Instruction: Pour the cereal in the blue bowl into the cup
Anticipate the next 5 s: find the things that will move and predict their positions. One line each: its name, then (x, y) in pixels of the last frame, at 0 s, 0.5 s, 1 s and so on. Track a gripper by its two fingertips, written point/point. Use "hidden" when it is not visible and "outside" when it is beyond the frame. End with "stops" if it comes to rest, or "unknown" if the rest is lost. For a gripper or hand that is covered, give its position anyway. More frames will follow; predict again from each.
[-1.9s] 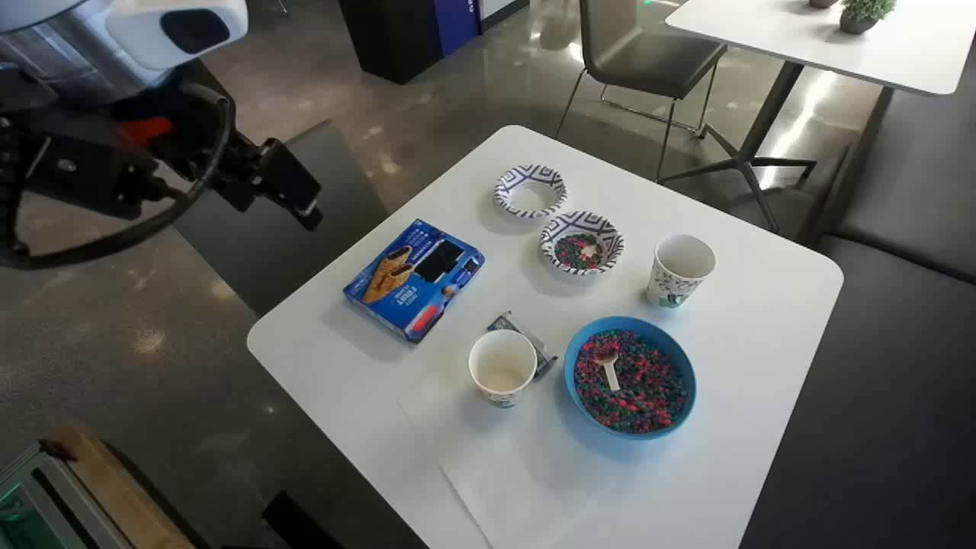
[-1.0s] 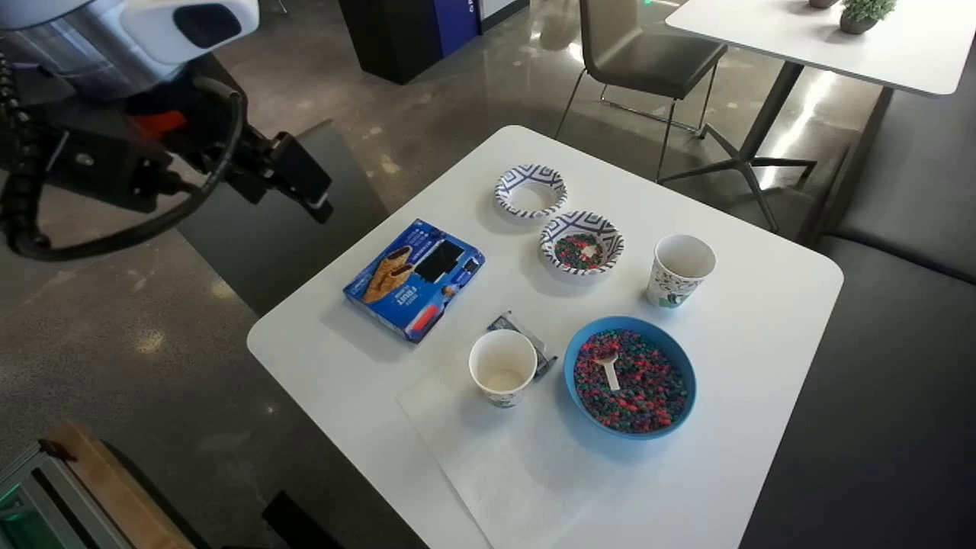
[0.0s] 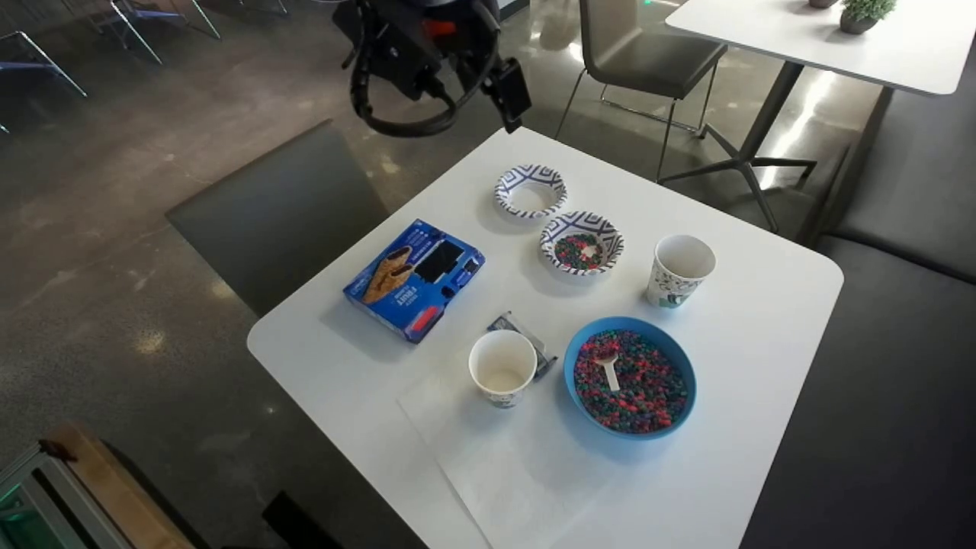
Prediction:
gripper: (516, 128)/(476, 93) (548, 137)/(521, 97) (558, 143)/(530, 105) (568, 184)/(539, 154) (573, 206)/(540, 185) (580, 223)/(541, 208) (579, 233)/(537, 222) (574, 243)/(533, 232) (568, 249)/(544, 242) stops

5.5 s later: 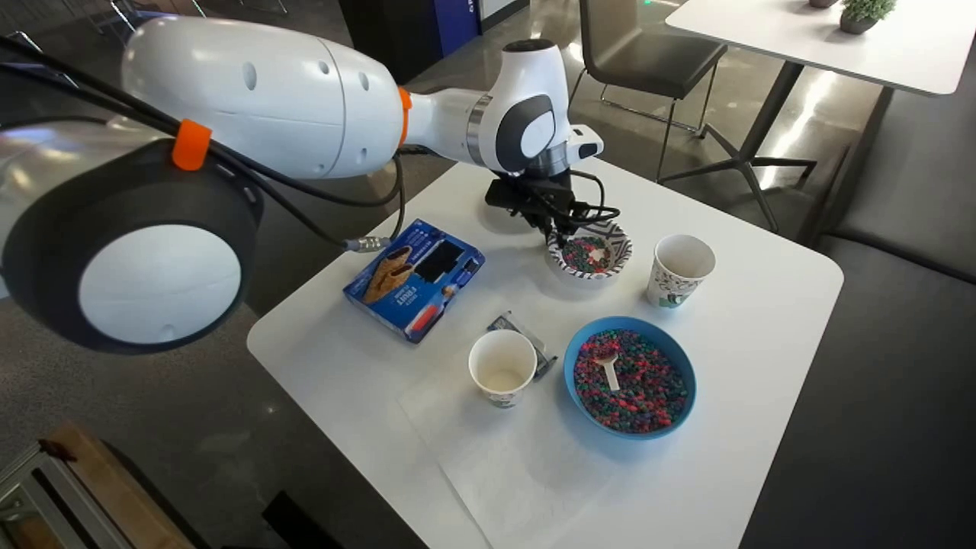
blue patterned paper bowl: (589, 249) (590, 246) (591, 243) (585, 231) (577, 218) (570, 208) (567, 244) (530, 282) (505, 307) (507, 306) (517, 302)
small portion of colorful cereal: (587, 255) (588, 252) (589, 249) (582, 238) (573, 226) (566, 217) (563, 252) (528, 288) (503, 313) (505, 312) (515, 310)
gripper: (565, 247)/(554, 245) (566, 241)/(562, 240) (568, 236)/(566, 236) (565, 219)/(563, 218) (556, 198)/(554, 197) (558, 189)/(557, 187) (558, 220)/(557, 218) (525, 254)/(525, 251) (504, 275)/(504, 272) (505, 275)/(504, 272) (512, 270)/(512, 267)

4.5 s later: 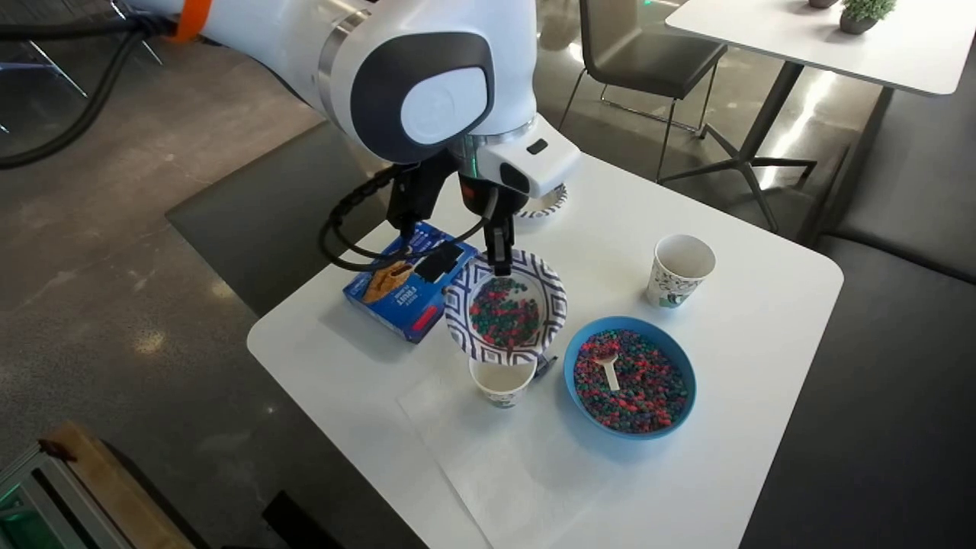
blue patterned paper bowl: (506, 307) (516, 302) (509, 290) (505, 283) (509, 285) stops
gripper: (505, 274)/(504, 272) (512, 271)/(511, 268) (503, 257)/(502, 253) (494, 248)/(493, 245) (496, 252)/(494, 248) (495, 251)/(494, 248) (496, 250)/(494, 247) (497, 255)/(496, 251) (490, 257)/(489, 253) stops

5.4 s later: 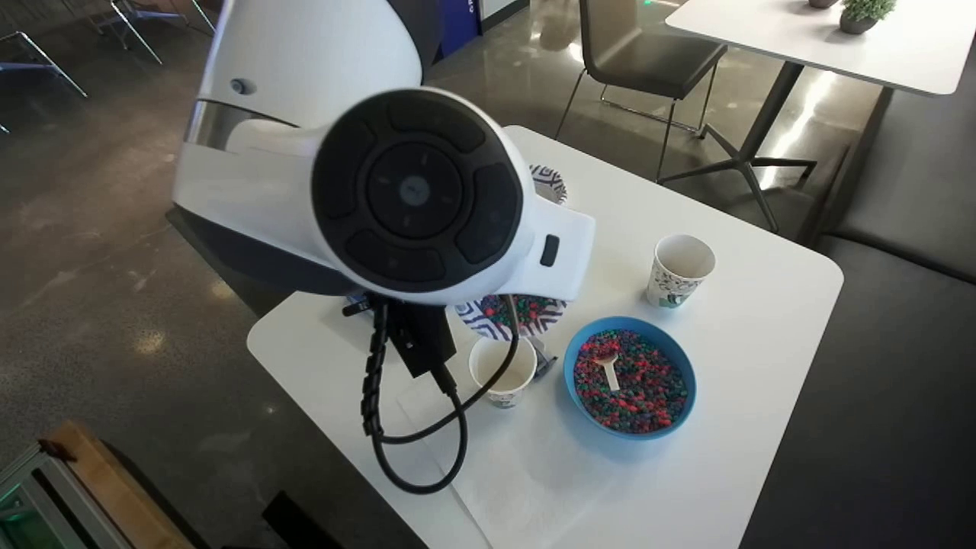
blue patterned paper bowl: (511, 287) (507, 287) (506, 287) (504, 287) (501, 289) (501, 293) (502, 299) (496, 294) (490, 287) (496, 287) (498, 286)
small portion of colorful cereal: (512, 310) (511, 312) (509, 314) (507, 316) (504, 318) stops
gripper: (489, 251)/(487, 247) (482, 257)/(480, 253) (484, 261)/(481, 257) (481, 263)/(478, 260) (480, 264)/(477, 260) (478, 269)/(475, 265) (471, 278)/(468, 274) (456, 271)/(453, 268) stops

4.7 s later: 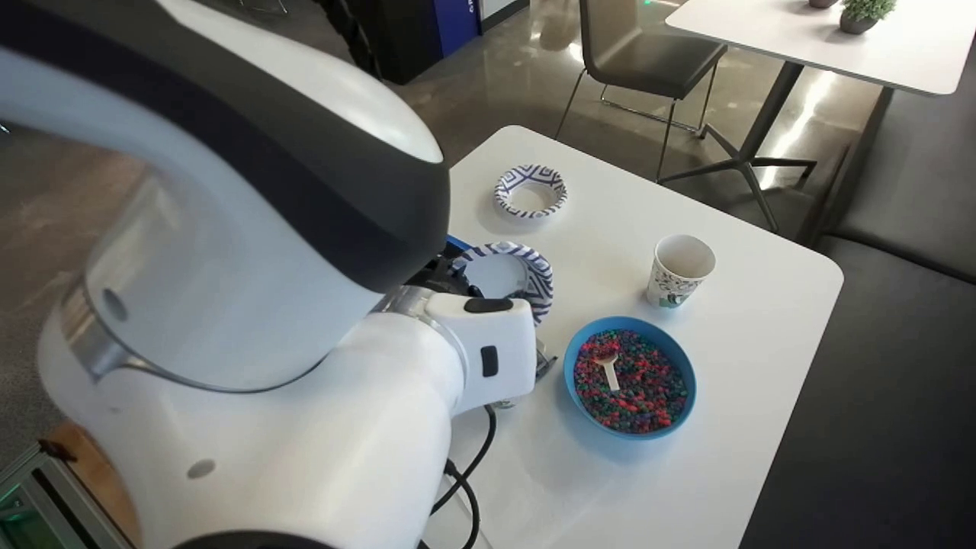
small portion of colorful cereal: (502, 323) (501, 321) (501, 319) (501, 318) (502, 321) (502, 328) (503, 342) (505, 357) (505, 368) (505, 379) (505, 380)

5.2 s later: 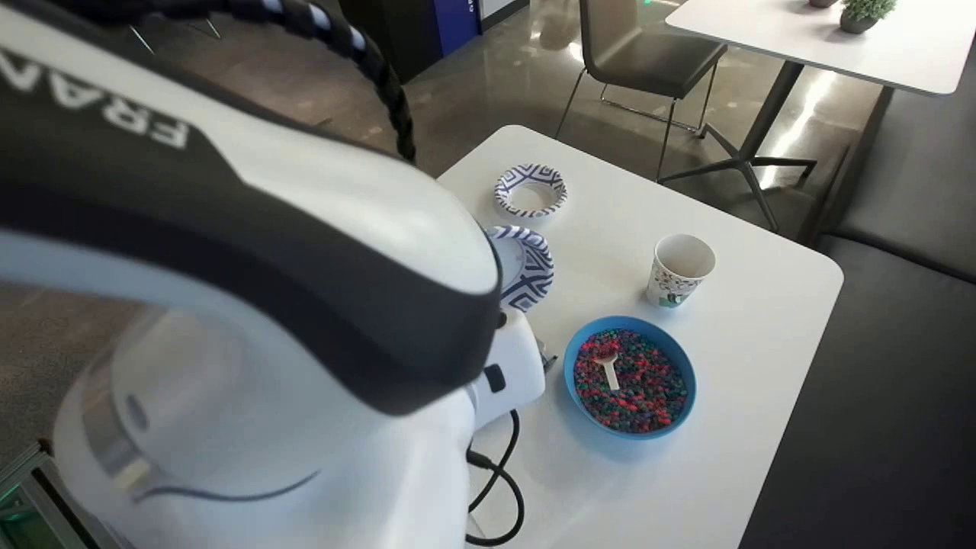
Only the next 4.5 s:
blue patterned paper bowl: (499, 273) (501, 240) (499, 174) (537, 255) (549, 282) (547, 267) (541, 250) (536, 252) (531, 255) (528, 256)
gripper: (448, 263)/(443, 261) (456, 233)/(452, 231) (459, 181)/(456, 181) (512, 282)/(509, 282) (516, 285)/(513, 286) (516, 275)/(513, 276) (512, 266)/(509, 267) (507, 256)/(505, 259) (512, 271)/(510, 273) (499, 266)/(485, 280)

